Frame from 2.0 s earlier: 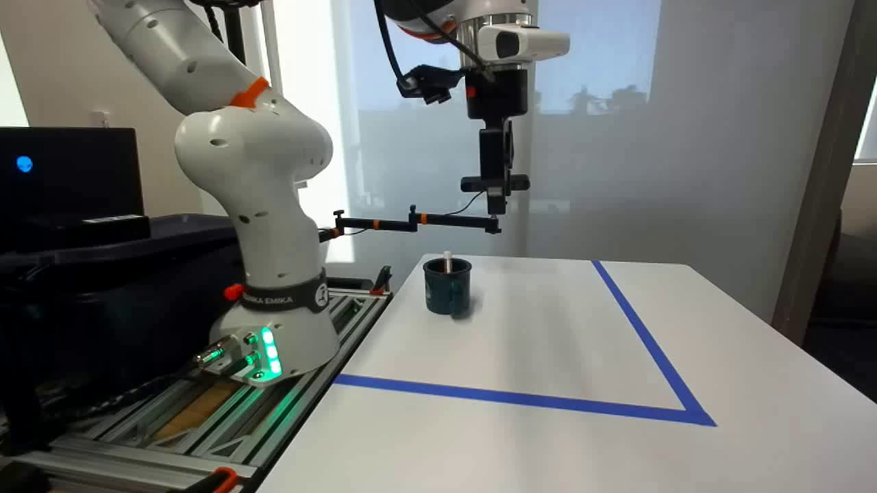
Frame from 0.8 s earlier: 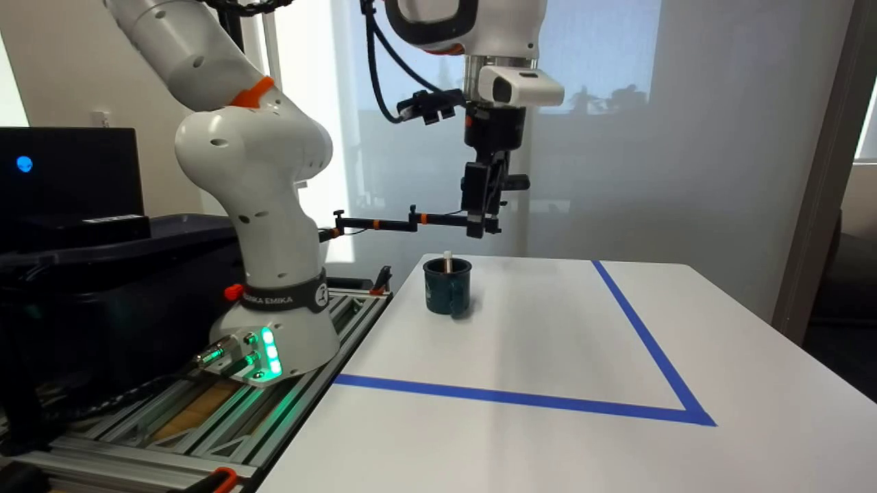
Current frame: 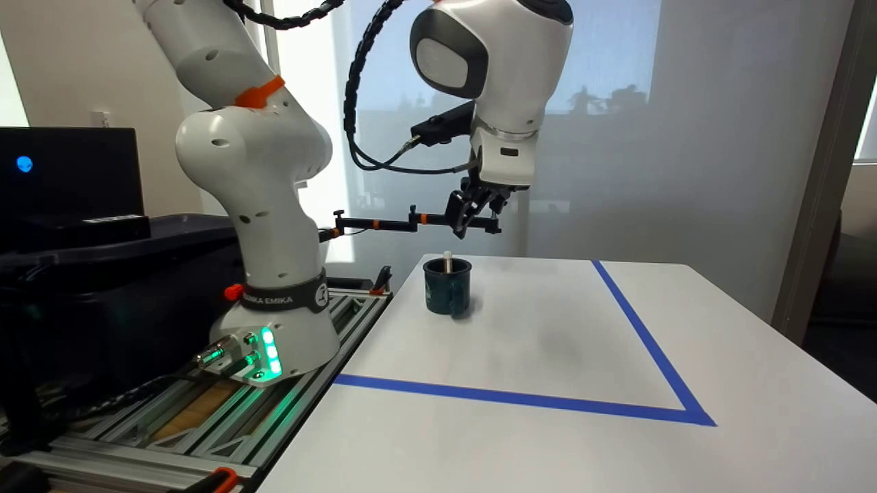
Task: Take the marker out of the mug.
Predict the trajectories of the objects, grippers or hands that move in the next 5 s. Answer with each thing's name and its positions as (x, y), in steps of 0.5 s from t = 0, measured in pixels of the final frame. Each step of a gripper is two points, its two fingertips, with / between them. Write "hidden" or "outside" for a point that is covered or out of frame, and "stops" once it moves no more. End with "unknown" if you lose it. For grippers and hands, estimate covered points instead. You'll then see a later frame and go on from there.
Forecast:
gripper: (459, 237)/(492, 214) (459, 225)/(500, 212) (468, 219)/(507, 215) (470, 223)/(508, 219) (464, 235)/(502, 234) (456, 241)/(494, 244) (442, 247)/(479, 252) (432, 249)/(468, 254) (433, 253)/(460, 257) stops

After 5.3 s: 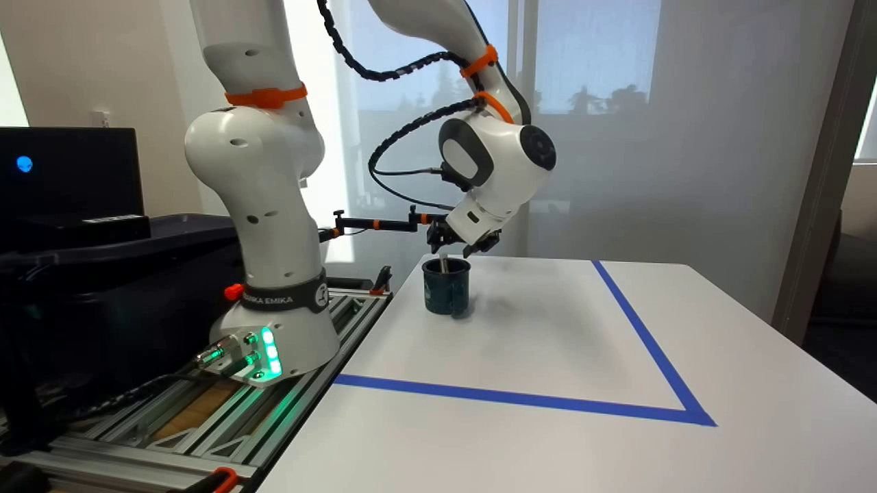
red and white marker: (447, 279) (447, 279) (447, 279) (447, 279) (447, 280) (449, 279) (455, 273) (462, 261) (481, 232) (497, 232) (496, 261)
gripper: (433, 251)/(462, 255) (425, 250)/(452, 255) (423, 251)/(446, 256) (422, 252)/(446, 256) (422, 259)/(447, 263) (432, 263)/(440, 264) (437, 261)/(445, 262) (453, 243)/(462, 243) (471, 207)/(480, 206) (493, 208)/(503, 208) (489, 242)/(499, 244)

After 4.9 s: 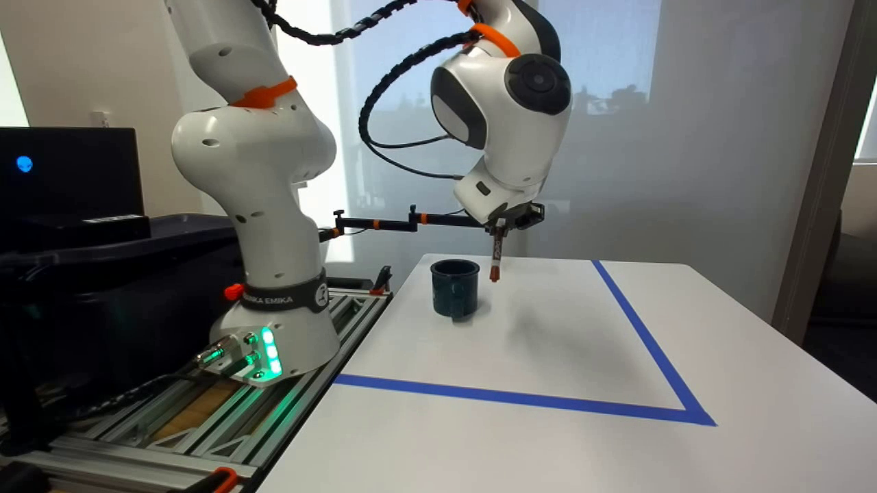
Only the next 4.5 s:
red and white marker: (496, 255) (495, 277) (494, 299) (495, 319) (501, 330) (502, 337) stops
gripper: (491, 233)/(501, 234) (487, 261)/(497, 264) (487, 286)/(497, 289) (496, 303)/(506, 306) (497, 309)/(510, 313) (488, 297)/(527, 305) (474, 270)/(519, 278) (448, 249)/(494, 260) stops

